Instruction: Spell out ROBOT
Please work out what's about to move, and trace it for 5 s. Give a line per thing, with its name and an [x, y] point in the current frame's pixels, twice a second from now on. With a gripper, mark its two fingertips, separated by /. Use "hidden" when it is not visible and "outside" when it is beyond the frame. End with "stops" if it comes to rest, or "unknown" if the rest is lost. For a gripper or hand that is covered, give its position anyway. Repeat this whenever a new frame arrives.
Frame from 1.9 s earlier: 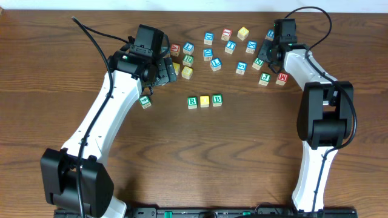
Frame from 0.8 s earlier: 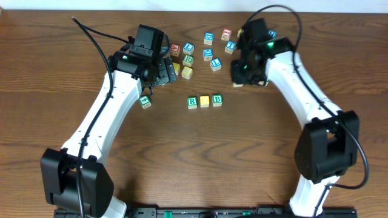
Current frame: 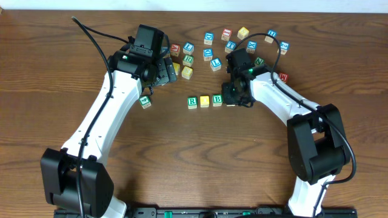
blue T block: [230, 47] [230, 47] [230, 47] [230, 47] [230, 47] [230, 47] [230, 47] hidden hidden hidden [249, 81]
robot's right gripper: [228, 98]/[234, 98] [225, 97]/[235, 97] [224, 76]/[239, 75] [237, 22]/[255, 26] [237, 31]/[253, 34] [229, 34]/[243, 39] [228, 40]/[241, 46] [229, 42]/[237, 45] [230, 45]/[237, 47] [237, 41]/[244, 41] [246, 74]/[253, 74]

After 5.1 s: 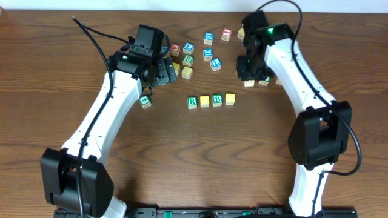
blue T block: [249, 81] [242, 99] [239, 104] stops
robot's right gripper: [245, 79]/[252, 79] [239, 92]/[248, 92] [240, 94]/[248, 94] [245, 98]/[245, 98] [243, 100]/[243, 100] [251, 101]/[251, 101] [253, 101]/[253, 101] [246, 98]/[246, 98] stops

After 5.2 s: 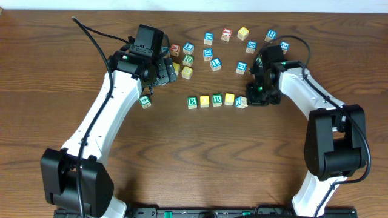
blue T block: [241, 102] [238, 103] [238, 103] [238, 103] [239, 103] [244, 104] [246, 105] [245, 105] [240, 104] [234, 103] [232, 102]
robot's right gripper: [251, 103]/[251, 103] [254, 104]/[254, 104] [243, 99]/[243, 99] [242, 97]/[242, 97] [242, 99]/[242, 99] [245, 101]/[245, 101] [258, 107]/[258, 107] [253, 112]/[255, 112] [251, 106]/[254, 106] [240, 103]/[243, 103] [237, 99]/[240, 99]

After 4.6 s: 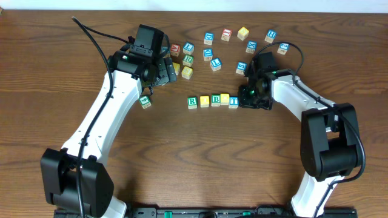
green B block: [215, 101] [214, 101] [212, 101] [210, 101] stops
yellow O block: [224, 99] [223, 99] [220, 99] [218, 99] stops
blue T block: [233, 102] [232, 102] [230, 102] [227, 101] [226, 101] [225, 101] hidden hidden hidden hidden hidden
robot's left gripper: [138, 79]/[167, 73] [143, 83]/[173, 77] [154, 86]/[184, 82] [164, 88]/[193, 86] [165, 85]/[194, 84] [139, 82]/[167, 76] [136, 82]/[164, 75] stops
robot's right gripper: [239, 103]/[242, 103] [237, 99]/[239, 99] [235, 99]/[238, 99] [233, 98]/[236, 98] [231, 98]/[234, 98] [229, 101]/[231, 101] [222, 113]/[223, 113] [225, 109]/[226, 109] [225, 106]/[226, 106] [225, 105]/[225, 105] [218, 83]/[219, 83]

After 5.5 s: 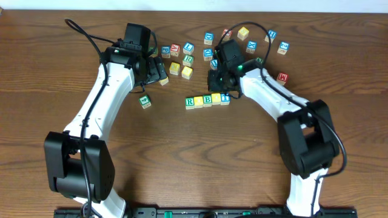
robot's left gripper: [130, 82]/[158, 73] [130, 83]/[158, 74] [130, 83]/[158, 74] [130, 83]/[158, 74] [138, 85]/[153, 80] [167, 99]/[169, 99] [176, 102]/[177, 102] [179, 102]/[181, 101] [182, 103]/[184, 103] [185, 101]/[187, 100] [185, 100]/[187, 100]
robot's right gripper: [214, 84]/[214, 84] [214, 88]/[214, 88] [214, 90]/[214, 90] [214, 91]/[214, 91] [222, 82]/[224, 82] [235, 83]/[238, 83] [235, 83]/[238, 83] [235, 83]/[238, 83] [235, 83]/[238, 83] [235, 84]/[239, 84] [220, 77]/[222, 77]

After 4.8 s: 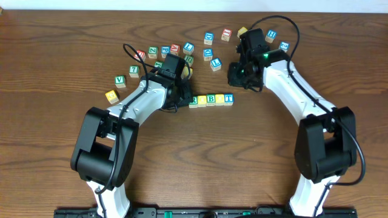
robot's right gripper: [231, 79]/[234, 80] [207, 83]/[208, 83] [206, 86]/[207, 86] [203, 90]/[203, 90] [202, 92]/[202, 92] [200, 91]/[202, 91] [206, 89]/[206, 89] [208, 91]/[208, 91] [208, 91]/[208, 91] [215, 86]/[215, 86] [218, 90]/[218, 90]

